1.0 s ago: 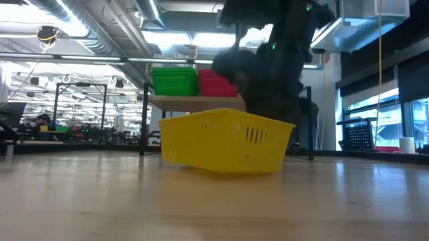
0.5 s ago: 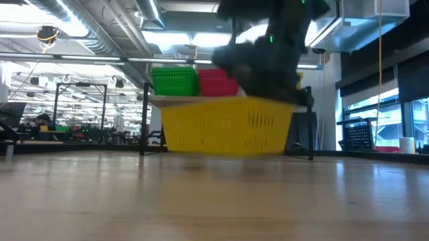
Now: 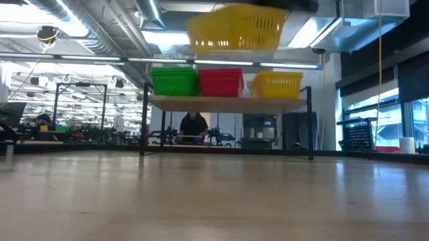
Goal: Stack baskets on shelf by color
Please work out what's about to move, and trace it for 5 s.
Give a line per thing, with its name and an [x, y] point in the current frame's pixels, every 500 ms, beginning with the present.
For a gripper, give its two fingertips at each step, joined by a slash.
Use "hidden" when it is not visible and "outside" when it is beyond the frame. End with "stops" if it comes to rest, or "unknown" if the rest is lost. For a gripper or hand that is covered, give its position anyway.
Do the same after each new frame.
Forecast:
yellow plastic basket: [237, 28] [251, 2] [270, 20] [278, 51] [275, 70] [273, 80] stops
right gripper: [271, 19]/[275, 20] outside outside [297, 48]/[300, 48] [292, 68]/[296, 68] [287, 70]/[294, 70] outside outside outside outside outside

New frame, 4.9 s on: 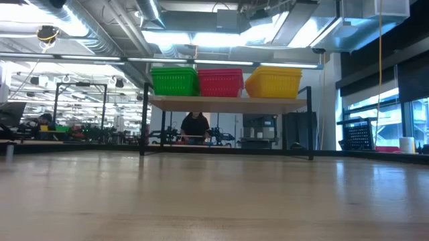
right gripper: outside outside outside outside [367, 2]/[369, 6] [364, 19]/[366, 22] stops

